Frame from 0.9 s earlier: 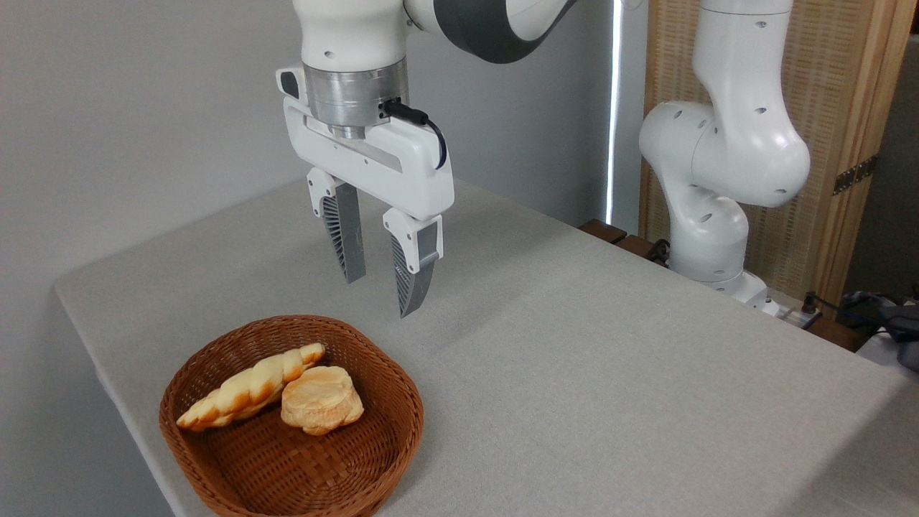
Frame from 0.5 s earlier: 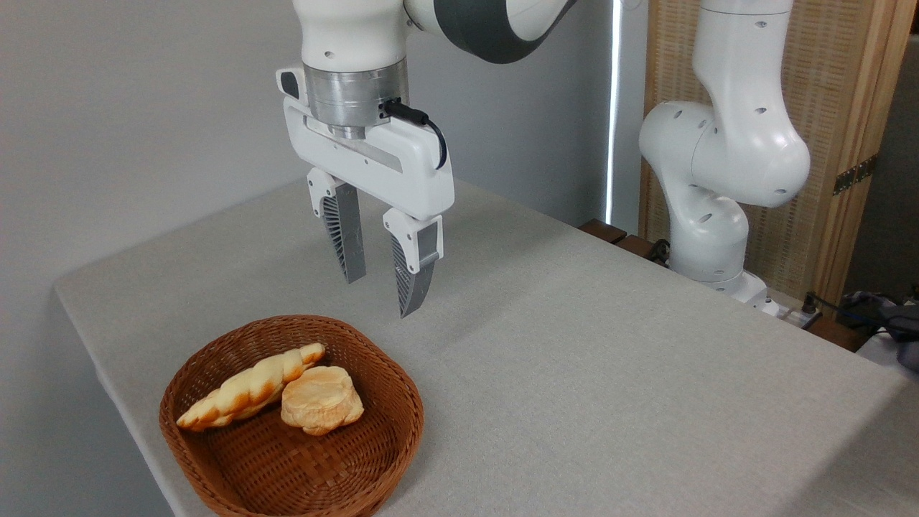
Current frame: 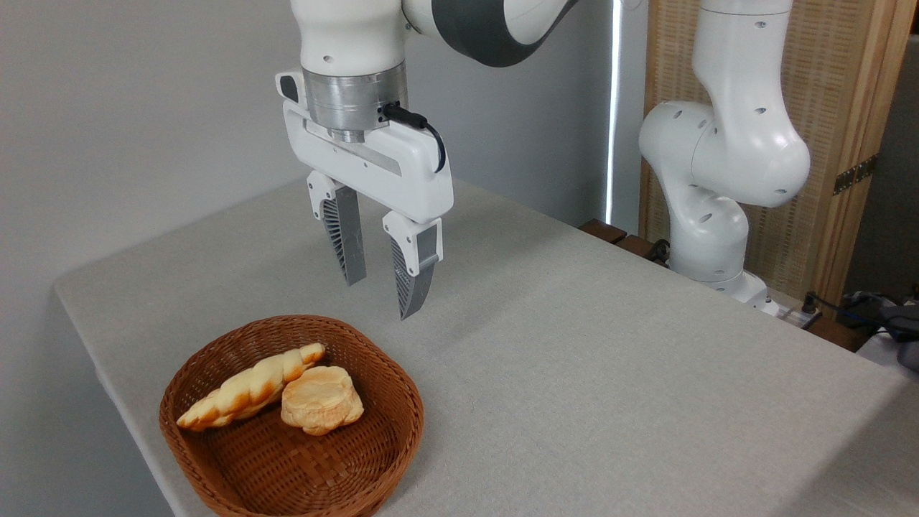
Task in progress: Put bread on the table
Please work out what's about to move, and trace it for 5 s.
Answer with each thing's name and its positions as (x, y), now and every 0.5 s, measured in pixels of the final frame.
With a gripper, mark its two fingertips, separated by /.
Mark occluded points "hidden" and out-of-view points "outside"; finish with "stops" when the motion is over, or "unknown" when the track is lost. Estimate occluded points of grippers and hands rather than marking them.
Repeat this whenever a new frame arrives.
round bread roll: (322, 399) (322, 399) (322, 399) (322, 399) (322, 399) (322, 399) (319, 396) (320, 393) (327, 385) (356, 349) (384, 313)
long braided bread: (251, 388) (251, 388) (251, 388) (251, 388) (251, 388) (251, 388) (250, 388) (251, 391) (254, 396) (261, 402) (268, 408)
robot gripper: (353, 283)/(405, 317) (353, 283)/(405, 317) (353, 287)/(404, 321) (353, 296)/(398, 332) (350, 326)/(371, 367) (348, 356)/(344, 402) (337, 371)/(325, 418) (332, 378)/(319, 422) (334, 375)/(322, 415) (362, 339)/(352, 379) (390, 304)/(381, 342)

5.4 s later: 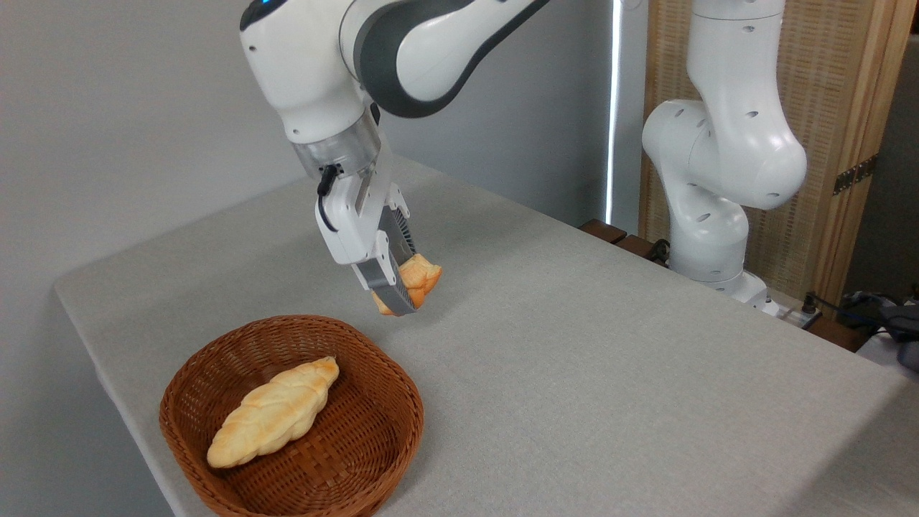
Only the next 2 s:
round bread roll: (406, 284) (404, 312) (413, 323) (421, 327) (421, 327)
robot gripper: (412, 276)/(405, 313) (403, 291)/(391, 335) (396, 267)/(385, 310) (383, 254)/(391, 293) (368, 264)/(404, 300)

